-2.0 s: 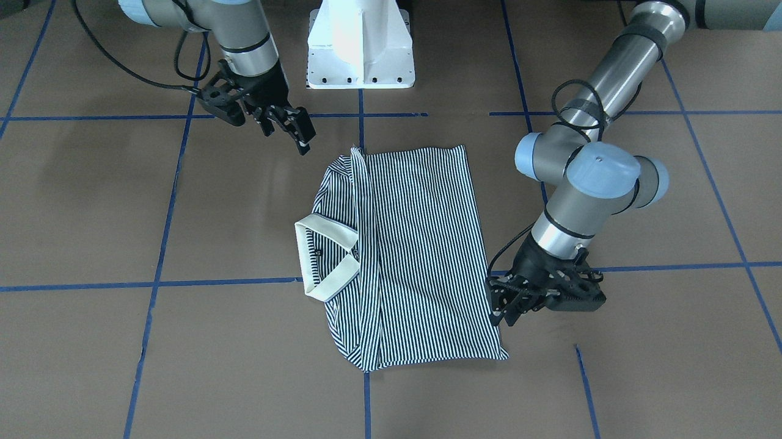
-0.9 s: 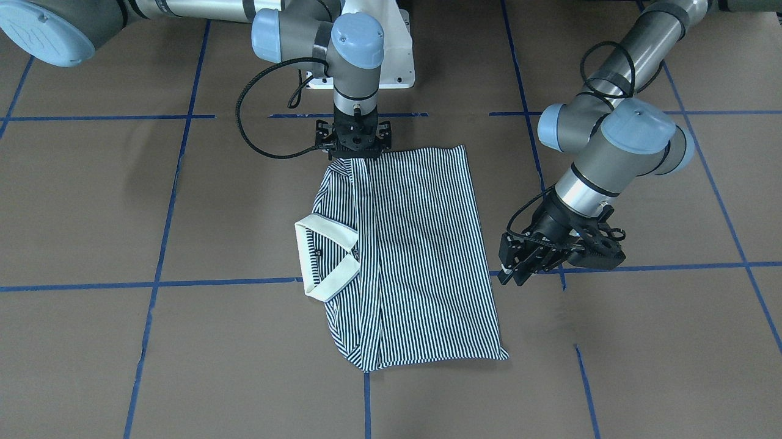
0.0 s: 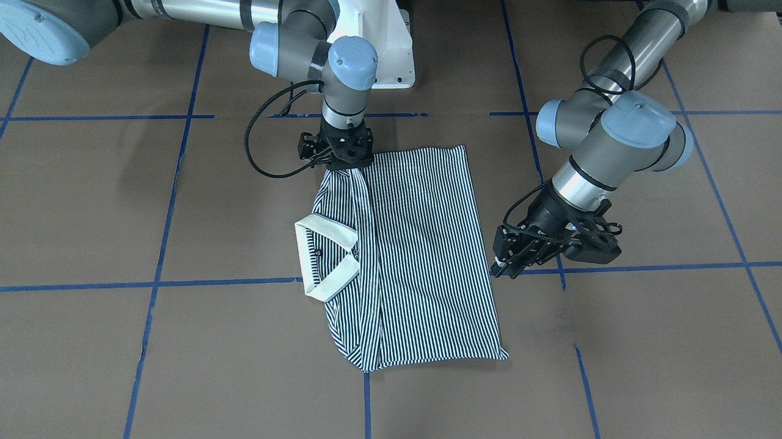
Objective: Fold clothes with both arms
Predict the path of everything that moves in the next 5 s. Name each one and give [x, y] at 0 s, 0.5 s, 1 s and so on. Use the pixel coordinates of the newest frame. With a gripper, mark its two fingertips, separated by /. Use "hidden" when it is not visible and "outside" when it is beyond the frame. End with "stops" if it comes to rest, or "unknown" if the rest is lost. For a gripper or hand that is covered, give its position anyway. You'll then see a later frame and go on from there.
robot's left gripper: [508, 278]/[493, 276] [506, 275]/[490, 273] [505, 271]/[489, 269] [511, 270]/[496, 268] [512, 268]/[496, 267] [514, 267]/[498, 266] [513, 266]/[497, 265] [511, 264]/[495, 262] [511, 263]/[494, 261] stops
robot's right gripper: [350, 161]/[312, 165] [301, 151]/[262, 158] [341, 169]/[300, 177] [370, 191]/[330, 198] [359, 207]/[318, 212] [317, 228]/[275, 235] [317, 237]/[272, 245] [360, 256]/[314, 261] [369, 262]/[325, 266] [354, 275]/[310, 280] [310, 297]/[263, 304]

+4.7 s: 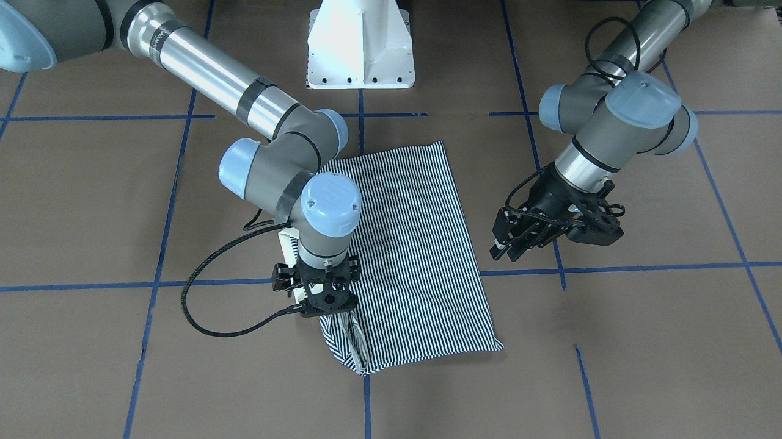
striped shirt with white collar: [390, 259] [390, 259] [390, 259] [390, 259] [390, 259] [389, 258] [388, 258] [386, 255] [380, 243] [378, 239] [378, 237]
robot's left gripper: [509, 261]/[492, 259] [512, 257]/[495, 255] [511, 256]/[495, 255] [512, 257]/[495, 255] [512, 257]/[495, 255] [512, 257]/[495, 255] [512, 257]/[495, 255] [511, 255]/[494, 254] [489, 206]/[473, 205] [455, 149]/[441, 151] [445, 136]/[432, 139]
robot's right gripper: [339, 284]/[294, 290] [312, 294]/[263, 301] [330, 242]/[284, 239] [333, 191]/[303, 181] [335, 180]/[308, 169] [331, 179]/[307, 169] [319, 176]/[314, 174] [319, 171]/[318, 170] [321, 152]/[320, 152] [320, 143]/[318, 143] [321, 142]/[319, 141]

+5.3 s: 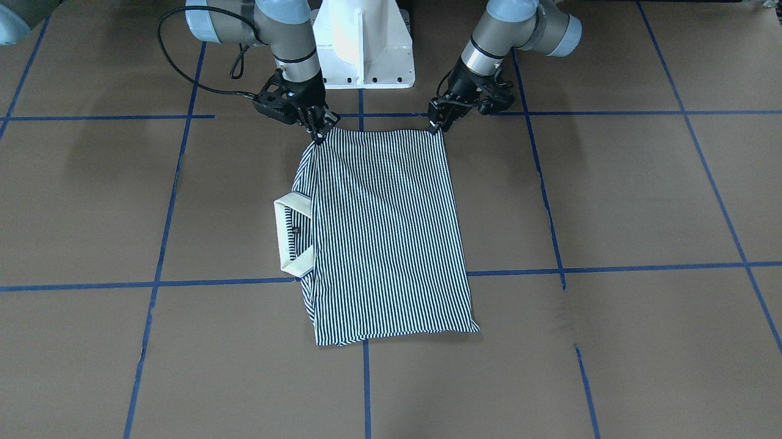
striped shirt with white collar: [378, 237] [376, 228] [374, 220] [373, 221] [374, 234] [375, 246] [376, 252] stops
robot's left gripper: [443, 133]/[430, 136] [438, 134]/[435, 134] [430, 120]/[430, 120] [419, 101]/[418, 101] [433, 144]/[432, 144] [447, 177]/[446, 177] [469, 263]/[467, 264] [509, 311]/[491, 316] [490, 279]/[476, 281] [411, 263]/[411, 263] [391, 269]/[390, 269]
robot's right gripper: [321, 142]/[319, 141] [320, 142]/[319, 141] [321, 131]/[319, 131] [307, 130]/[306, 130] [316, 187]/[315, 186] [319, 230]/[318, 228] [330, 289]/[326, 285] [330, 335]/[298, 310] [317, 319]/[281, 294] [309, 311]/[273, 287] [308, 311]/[272, 287]

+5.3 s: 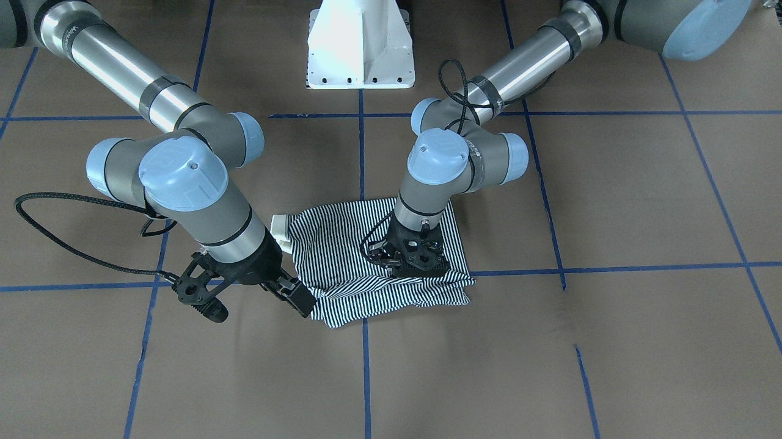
robot's left gripper: [391, 276]/[390, 276] [422, 314]/[421, 314] [441, 330]/[440, 330] [443, 315]/[443, 315] [443, 313]/[442, 313] [450, 308]/[449, 308] [441, 282]/[441, 282] [422, 259]/[422, 259] [431, 270]/[430, 270] [446, 315]/[446, 315] [499, 356]/[498, 356]
robot's right gripper: [308, 311]/[272, 287] [312, 307]/[277, 283] [333, 291]/[298, 270] [344, 268]/[323, 258] [334, 278]/[334, 278] [329, 320]/[329, 320] [310, 358]/[310, 358] [275, 364]/[275, 364] [261, 356]/[261, 356] [252, 343]/[252, 343] [229, 329]/[229, 329]

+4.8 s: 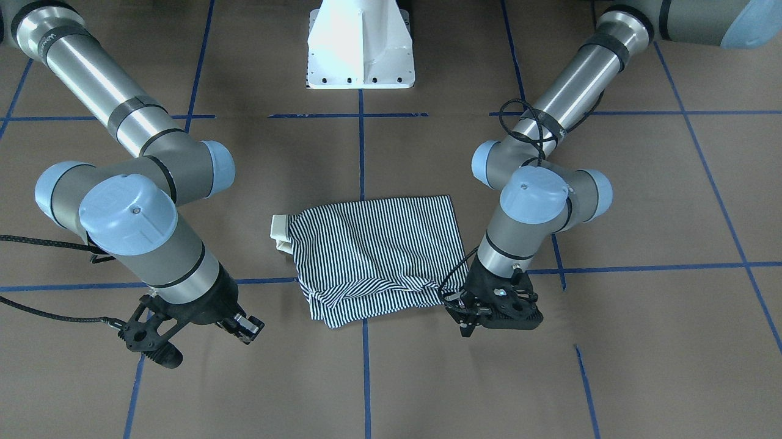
robot's left gripper: [474, 346]/[474, 346] [578, 328]/[577, 328] [704, 265]/[703, 265] outside outside outside outside outside outside outside outside
robot's right gripper: [245, 334]/[245, 334] [140, 326]/[140, 326] outside outside outside outside outside outside outside stops

